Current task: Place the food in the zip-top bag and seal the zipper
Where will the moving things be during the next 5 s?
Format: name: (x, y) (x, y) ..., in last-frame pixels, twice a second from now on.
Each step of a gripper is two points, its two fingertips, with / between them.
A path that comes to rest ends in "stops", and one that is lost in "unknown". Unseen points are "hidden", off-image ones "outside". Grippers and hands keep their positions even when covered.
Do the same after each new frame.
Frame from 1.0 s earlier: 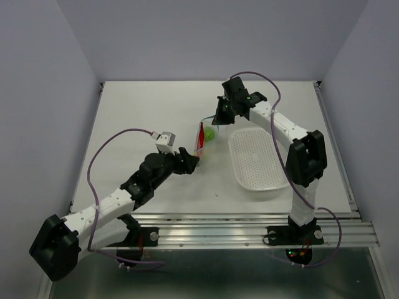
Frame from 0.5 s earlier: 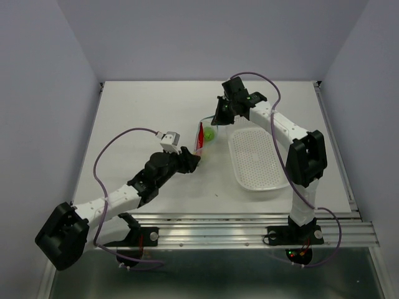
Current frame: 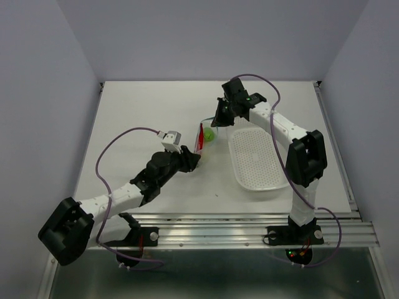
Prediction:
clear zip-top bag with blue zipper: (206, 141) (205, 142) (203, 142) (201, 142) (199, 144) (199, 146) (198, 147) (198, 147) (196, 148) (195, 149) (193, 150)
red chili pepper: (201, 139) (200, 139) (198, 139) (197, 140) (196, 141) (195, 144) (195, 144) hidden (193, 149) stops
robot's left gripper: (193, 153)/(200, 155) (193, 158)/(196, 159) (193, 158)/(193, 158) (192, 158)/(192, 158) (192, 159)/(192, 159) (191, 159)/(191, 159) (191, 160)/(191, 160) (191, 160)/(191, 160) (189, 162)/(189, 162) (185, 161)/(185, 161) (184, 161)/(184, 161)
robot's right gripper: (211, 126)/(211, 126) (211, 127)/(211, 127) (209, 129)/(212, 130) (203, 128)/(212, 114) (200, 163)/(191, 140) (194, 165)/(186, 148) (190, 162)/(185, 150) (187, 160)/(185, 156) (187, 158)/(187, 156) (187, 156)/(186, 155) (189, 153)/(189, 151)

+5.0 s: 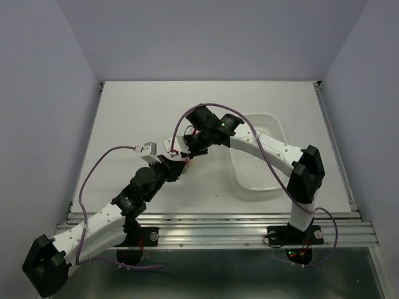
clear zip-top bag with blue zipper: (193, 150) (194, 151) (196, 152) (197, 153) (195, 150) (185, 131) (179, 127) (188, 137) (195, 142) (196, 146) (196, 146)
red chili pepper: (190, 149) (190, 152) (191, 154) (192, 153) (190, 151) (180, 132) (175, 127) (185, 134) (190, 140) stops
green toy vegetable: hidden hidden (204, 142) (206, 142) (203, 140) (193, 121) (187, 120) (195, 135) (198, 142) stops
robot's left gripper: (184, 161)/(184, 161) (184, 161)/(184, 161) (184, 163)/(184, 163) (182, 165)/(182, 165) (180, 163)/(180, 163) (168, 136)/(168, 136) (168, 138)/(168, 138) (179, 151)/(179, 151) (172, 164)/(190, 163) (158, 157)/(176, 148) (148, 153)/(167, 139)
robot's right gripper: (189, 153)/(188, 152) (194, 146)/(193, 144) (205, 134)/(204, 132) (211, 122)/(210, 121) (210, 119)/(209, 118) (197, 93)/(197, 92) (197, 103)/(197, 102) (209, 120)/(210, 119) (213, 134)/(219, 114) (223, 105)/(245, 94) (262, 132)/(283, 142)

